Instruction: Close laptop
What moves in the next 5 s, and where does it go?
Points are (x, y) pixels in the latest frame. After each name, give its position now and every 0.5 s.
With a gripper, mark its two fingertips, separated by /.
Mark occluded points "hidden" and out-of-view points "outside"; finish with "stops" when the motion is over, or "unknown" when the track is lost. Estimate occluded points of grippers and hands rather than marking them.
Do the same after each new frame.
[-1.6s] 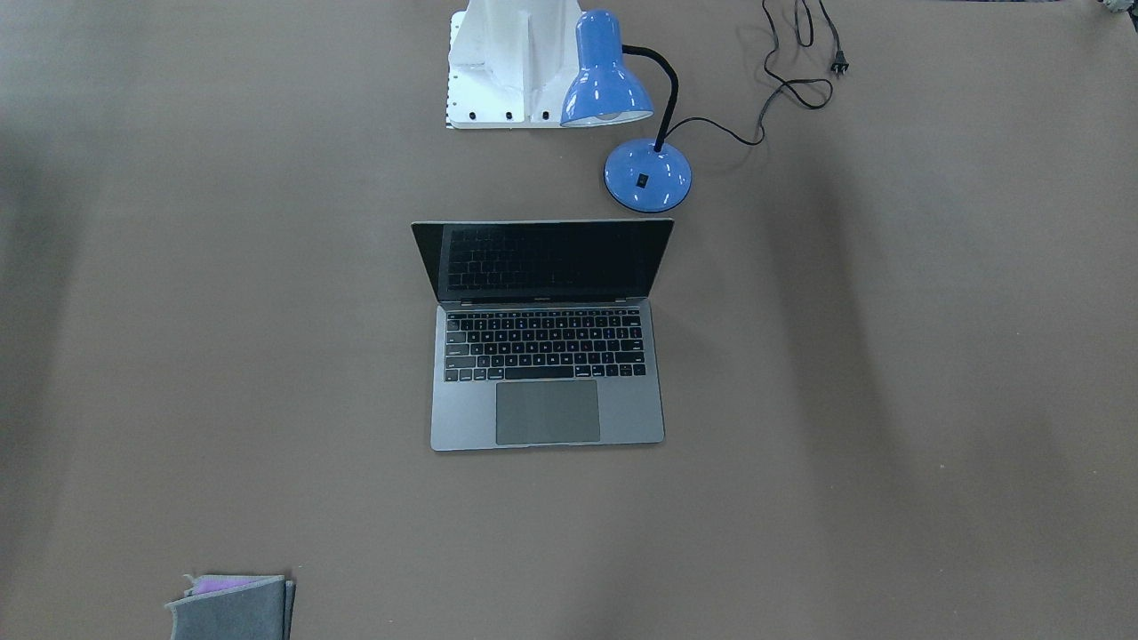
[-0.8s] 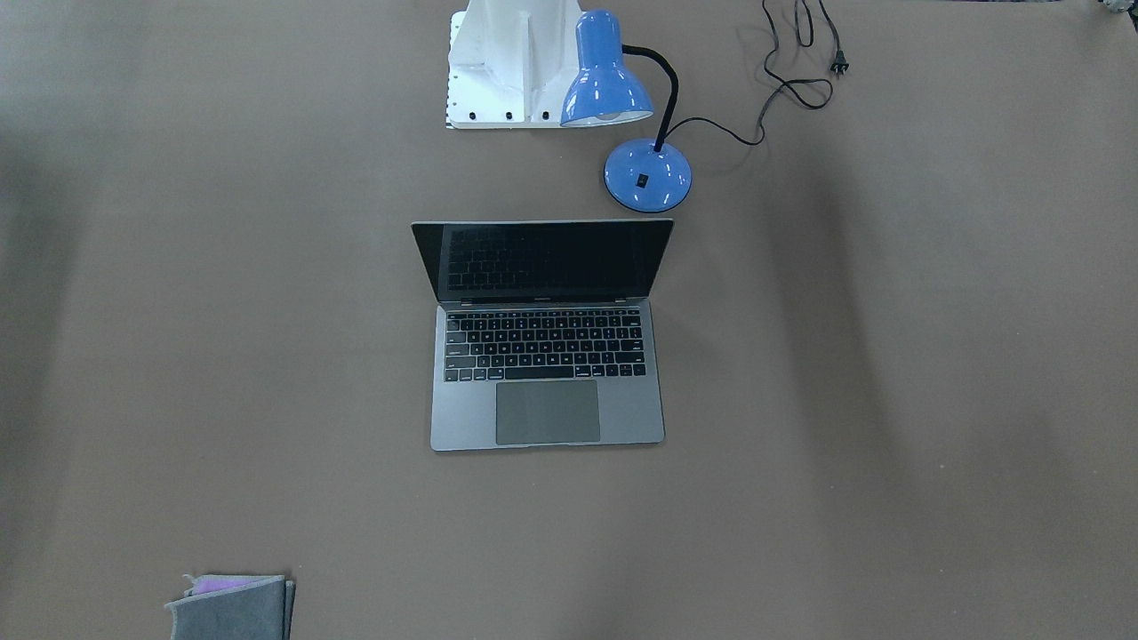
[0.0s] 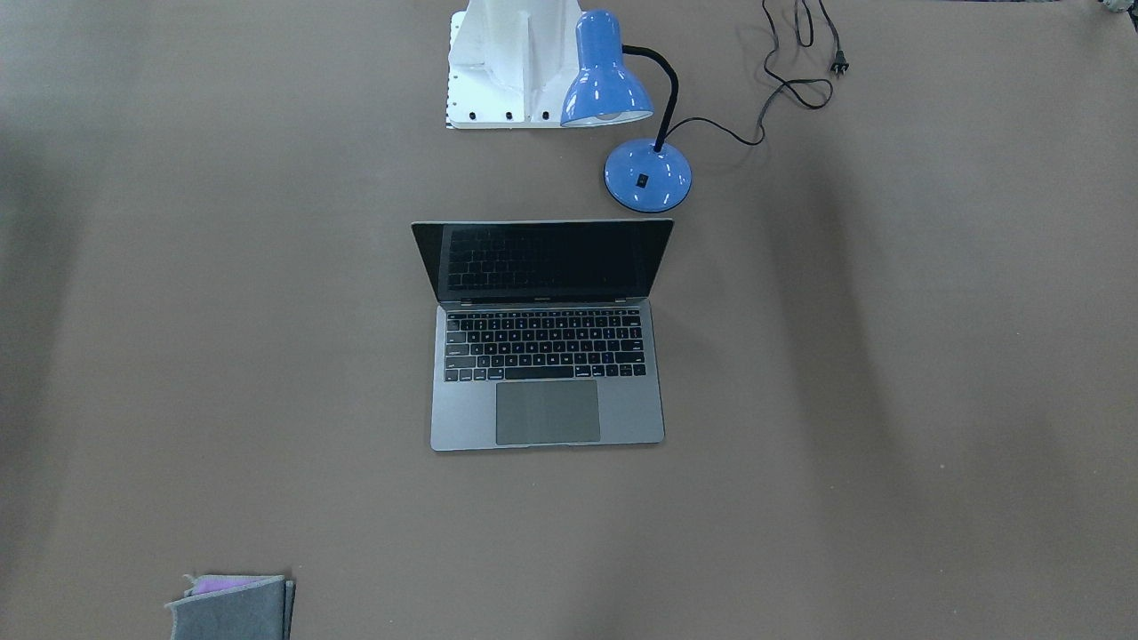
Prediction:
robot's left gripper: outside outside outside outside/(1098, 314) (1000, 314)/(939, 315) (876, 277)/(835, 278) (746, 226)/(746, 226) (687, 214)/(687, 214) (665, 209)/(665, 209) (646, 203)/(646, 203) (630, 210)/(630, 210)
robot's right gripper: outside outside outside outside (155, 332)/(88, 337) (268, 250)/(242, 253) (318, 181)/(318, 181) (378, 148)/(378, 148) (396, 144)/(396, 144) (427, 148)/(427, 148) (441, 167)/(441, 167)

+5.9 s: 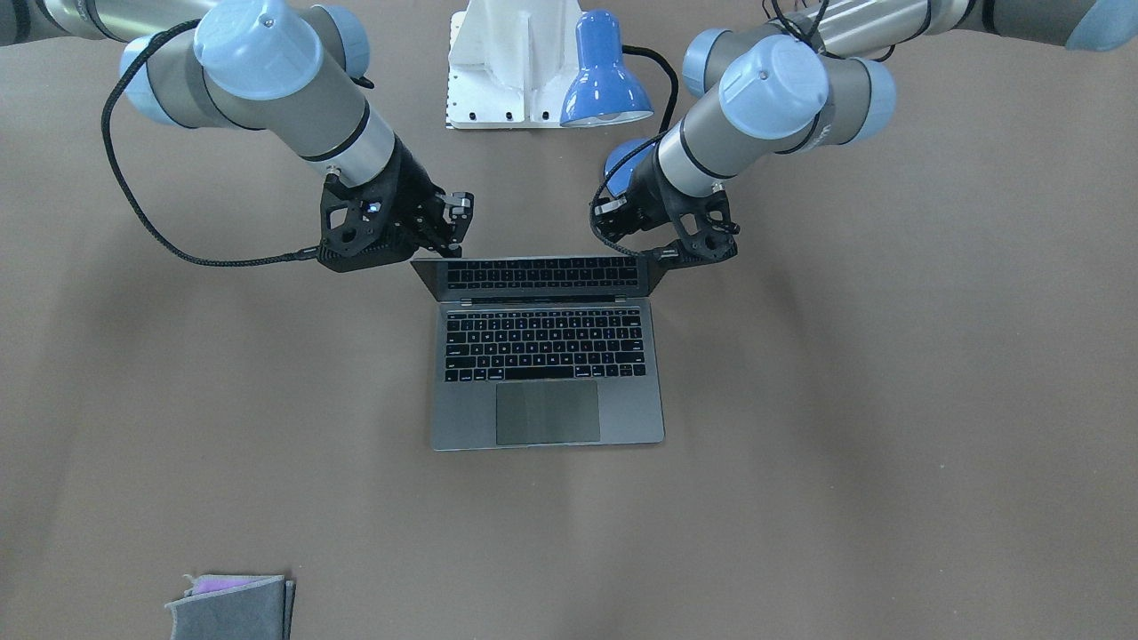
robot's left gripper: (603, 245)/(603, 245) (605, 297)/(605, 297) (617, 349)/(617, 349) (620, 386)/(620, 386) (628, 396)/(628, 396) (629, 398)/(629, 398) (630, 399)/(630, 399) (635, 403)/(635, 403) (739, 429)/(726, 433) (979, 397)/(918, 410) outside/(1093, 330)
robot's right gripper: (459, 258)/(459, 258) (458, 294)/(458, 294) (473, 349)/(473, 349) (472, 391)/(472, 391) (481, 411)/(481, 411) (485, 410)/(485, 410) (493, 420)/(493, 420) (436, 421)/(416, 423) (265, 398)/(186, 409) (78, 362)/outside outside

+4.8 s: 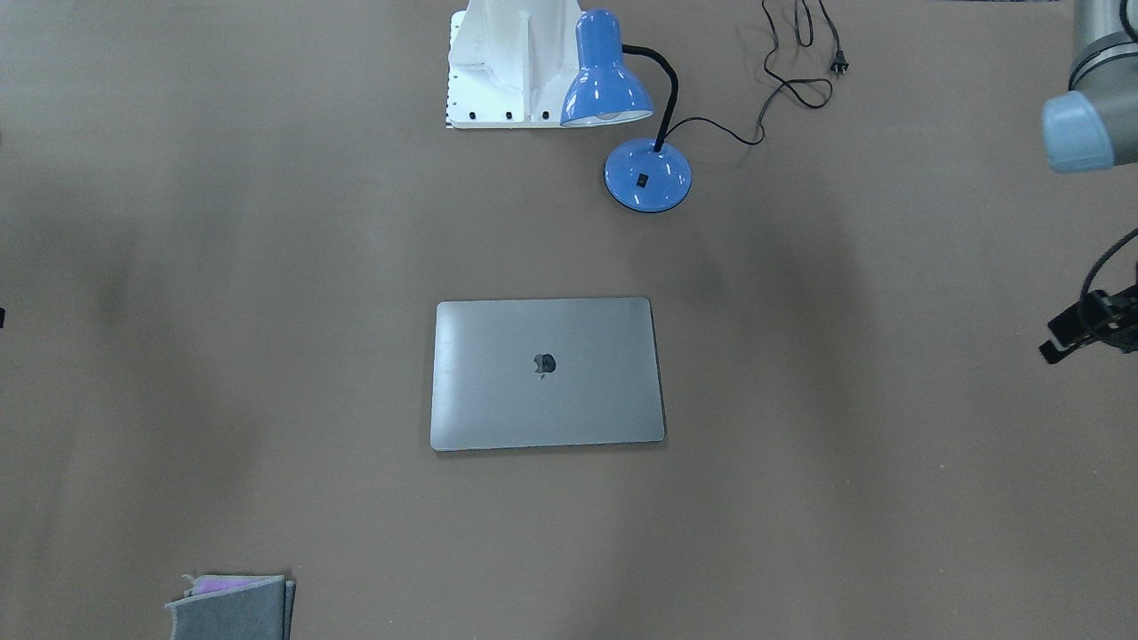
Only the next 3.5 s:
robot's left gripper: (1107, 349)/(1038, 359) outside outside outside stops
robot's right gripper: (4, 321)/outside outside outside outside outside stops

